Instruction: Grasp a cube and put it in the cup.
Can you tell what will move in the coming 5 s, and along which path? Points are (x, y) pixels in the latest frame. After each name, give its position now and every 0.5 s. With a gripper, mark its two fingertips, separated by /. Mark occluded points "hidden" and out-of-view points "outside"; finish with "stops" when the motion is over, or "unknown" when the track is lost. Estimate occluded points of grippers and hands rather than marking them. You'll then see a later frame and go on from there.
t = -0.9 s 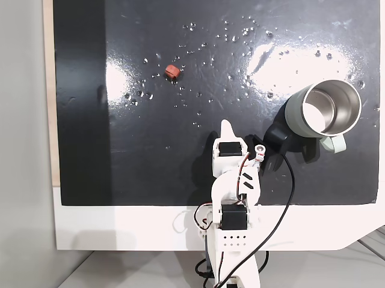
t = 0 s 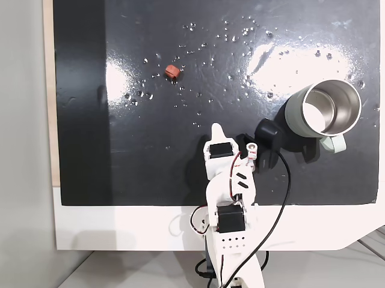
gripper: (218, 125)/(218, 125) (202, 93)/(202, 93) (192, 66)/(192, 66) (185, 60)/(185, 60) (179, 66)/(178, 65) (177, 68)/(163, 49) (182, 78)/(168, 61) (183, 80)/(171, 64) (179, 83)/(166, 68) (176, 83)/(173, 80) (174, 76)/(171, 73)

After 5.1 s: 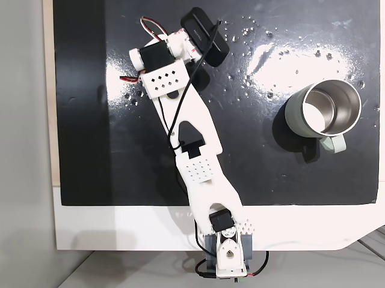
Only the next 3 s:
gripper: (173, 69)/(171, 65) (187, 41)/(184, 36) (227, 41)/(226, 35) (338, 90)/(341, 85) (333, 112)/(334, 108) (329, 119)/(330, 114) (329, 125)/(334, 104)

